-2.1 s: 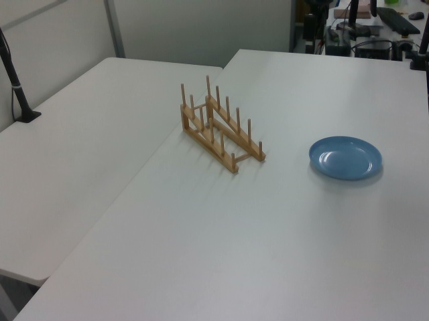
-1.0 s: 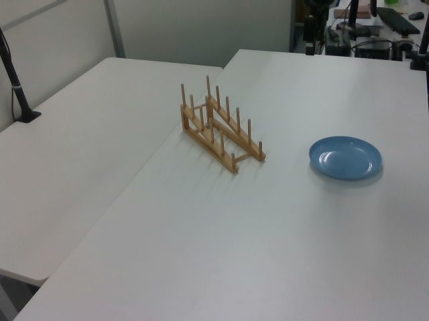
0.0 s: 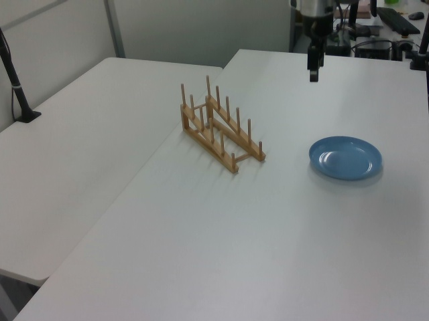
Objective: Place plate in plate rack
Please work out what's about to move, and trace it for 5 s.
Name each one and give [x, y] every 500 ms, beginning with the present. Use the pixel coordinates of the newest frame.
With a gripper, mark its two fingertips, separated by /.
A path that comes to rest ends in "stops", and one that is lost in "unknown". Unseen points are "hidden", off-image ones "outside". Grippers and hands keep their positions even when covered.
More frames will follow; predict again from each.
blue plate: [346, 159] [346, 159] [346, 159] [346, 159] [345, 159] [329, 156] [312, 138] [294, 115] [270, 98] [239, 84] [231, 71]
gripper: [320, 68]/[315, 82] [316, 90]/[314, 105] [314, 113]/[316, 127] [326, 133]/[330, 141] [327, 140]/[329, 143] [322, 135]/[322, 136] [306, 113]/[307, 114] [291, 88]/[292, 89] [273, 67]/[273, 68] [254, 58]/[253, 59] [251, 46]/[251, 47]

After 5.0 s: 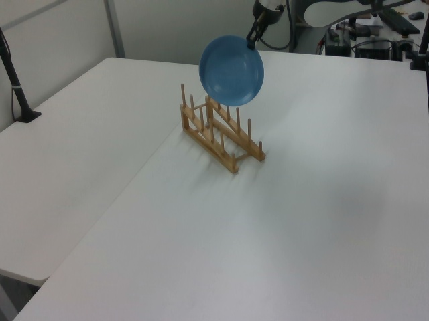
blue plate: [231, 71] [216, 66] [213, 78] [215, 83] [215, 79] [215, 78] [215, 82] [218, 92] [223, 102] stops
gripper: [251, 46]/[251, 47] [238, 42]/[237, 43] [232, 53]/[231, 54] [233, 59]/[233, 60] [234, 53]/[233, 54] [235, 52]/[234, 53] [234, 55]/[233, 56] [236, 64]/[235, 65] [238, 58]/[230, 71] [241, 47]/[225, 64] [259, 56]/[242, 71]

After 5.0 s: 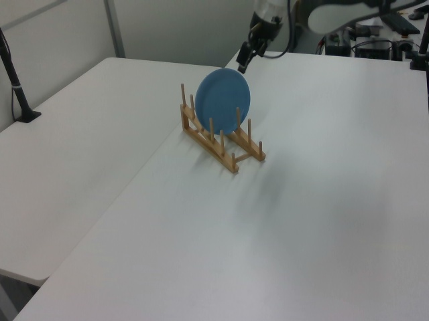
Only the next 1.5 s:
gripper: [259, 56]/[242, 71] [296, 49]/[286, 65] [315, 49]/[307, 63] [317, 48]/[308, 62]

